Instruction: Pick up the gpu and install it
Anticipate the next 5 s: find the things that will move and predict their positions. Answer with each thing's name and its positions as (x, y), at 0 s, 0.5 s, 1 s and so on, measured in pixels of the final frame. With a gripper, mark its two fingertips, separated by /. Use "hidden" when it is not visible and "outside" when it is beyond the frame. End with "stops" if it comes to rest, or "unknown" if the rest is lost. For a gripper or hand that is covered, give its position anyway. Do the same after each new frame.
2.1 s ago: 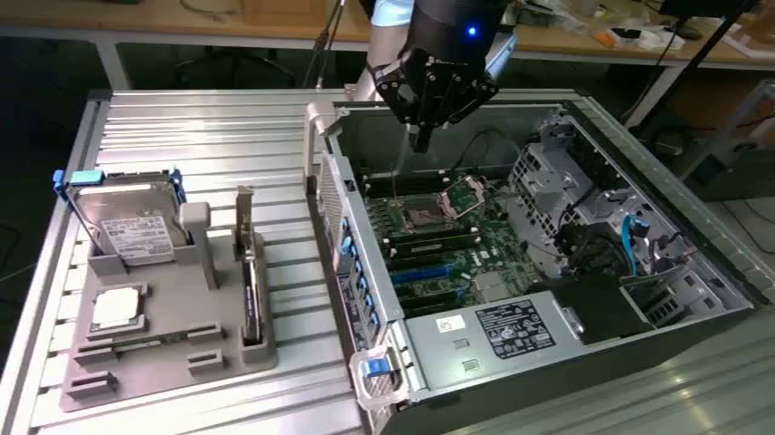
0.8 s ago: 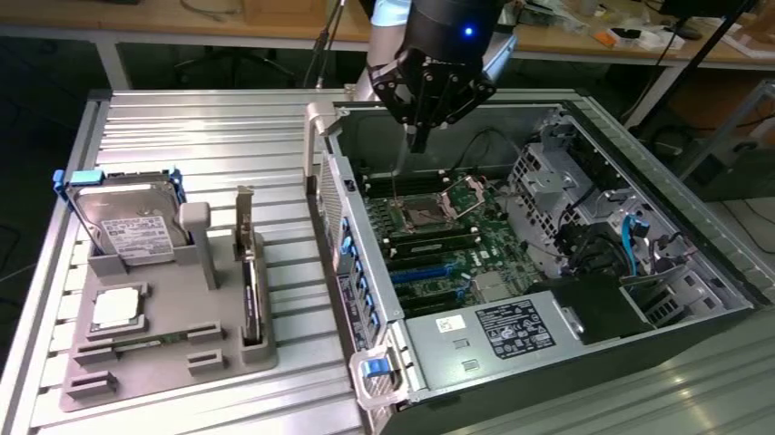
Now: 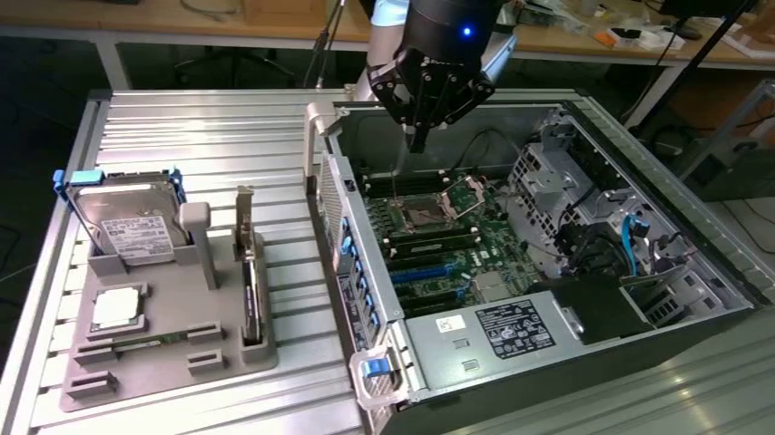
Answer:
gripper: (414, 146)/(414, 146) (414, 146)/(413, 146) (411, 146)/(411, 146) (407, 148)/(407, 148) (405, 149)/(405, 149) (404, 149)/(403, 149) (402, 150)/(401, 150) (399, 150)/(399, 150) (397, 151)/(397, 151) stops

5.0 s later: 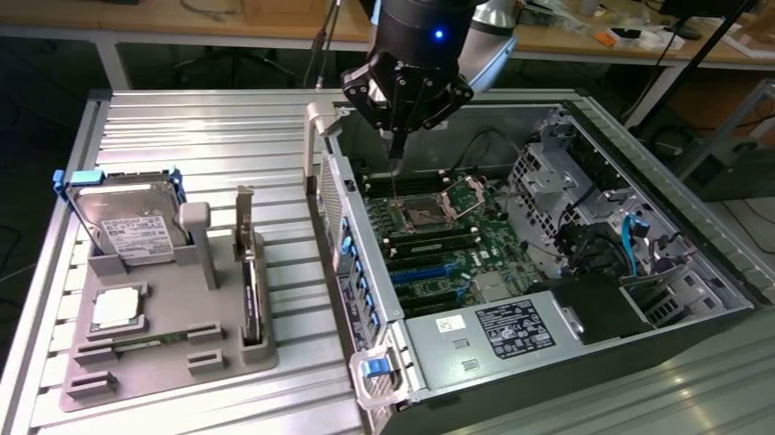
gripper: (393, 151)/(392, 151) (390, 152)/(390, 152) (388, 152)/(387, 152) (385, 153)/(385, 153) (383, 155)/(383, 155) (380, 156)/(380, 156) (377, 157)/(376, 157) (373, 159)/(373, 159) (369, 160)/(369, 160) (366, 161)/(365, 161) (362, 161)/(362, 161)

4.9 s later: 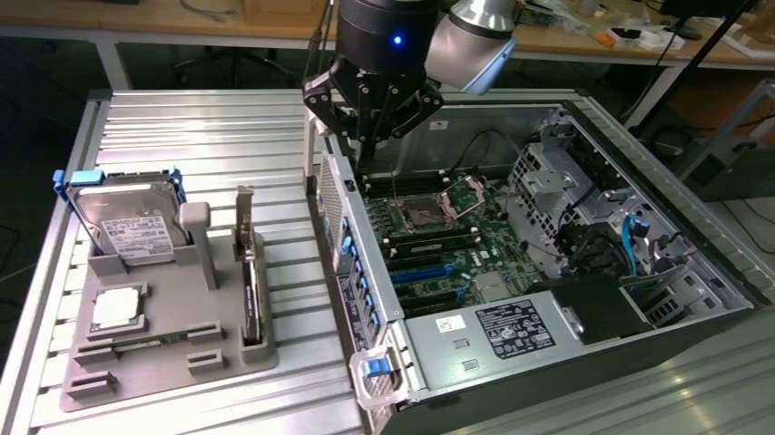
gripper: (363, 161)/(362, 161) (359, 162)/(358, 162) (355, 163)/(355, 163) (353, 163)/(353, 163) (351, 164)/(351, 164) (349, 165)/(348, 165) (346, 166)/(345, 166) (343, 167)/(342, 167) (339, 168)/(338, 168) (334, 168)/(333, 168) (329, 169)/(328, 169)

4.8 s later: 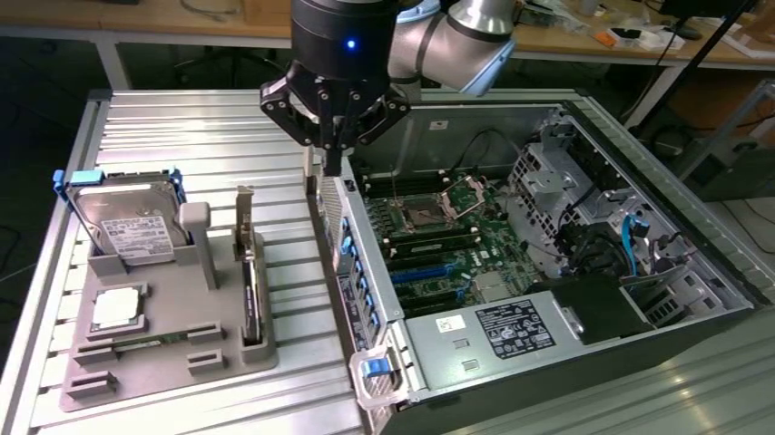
gripper: (331, 169)/(330, 169) (325, 170)/(325, 170) (321, 171)/(320, 171) (316, 171)/(316, 171) (312, 172)/(311, 172) (308, 173)/(307, 173) (303, 174)/(303, 174) (299, 174)/(298, 174) (295, 175)/(294, 175) (290, 176)/(290, 176) (287, 177)/(287, 177)

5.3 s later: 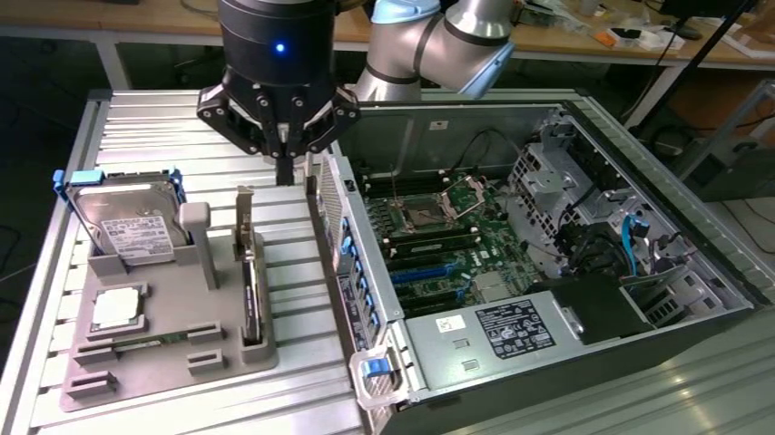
gripper: (285, 178)/(285, 178) (282, 178)/(282, 179) (279, 179)/(278, 179) (276, 180)/(275, 180) (272, 181)/(272, 181) (267, 182)/(267, 182) (263, 183)/(262, 183) (258, 184)/(257, 184) (254, 185)/(254, 185) (250, 186)/(250, 186) (245, 189)/(244, 189)

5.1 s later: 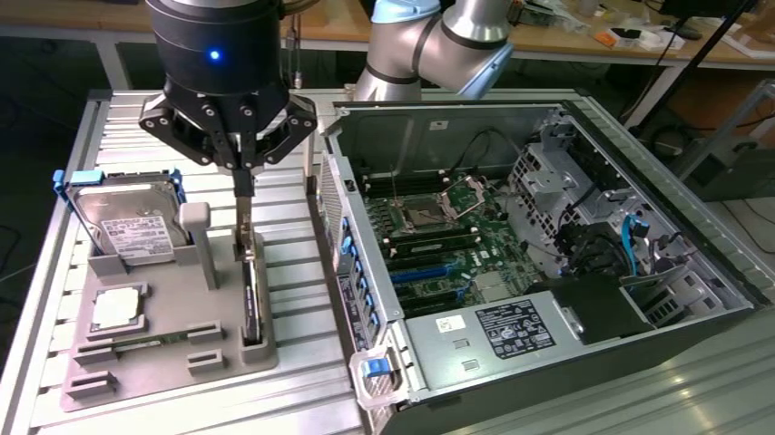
gripper: (243, 189)/(243, 189) (243, 189)/(242, 189) (243, 189)/(242, 189) (243, 189)/(242, 189) (251, 189)/(235, 190) (264, 188)/(220, 189) (268, 187)/(216, 189) (268, 187)/(216, 189) (268, 188)/(216, 190) stops

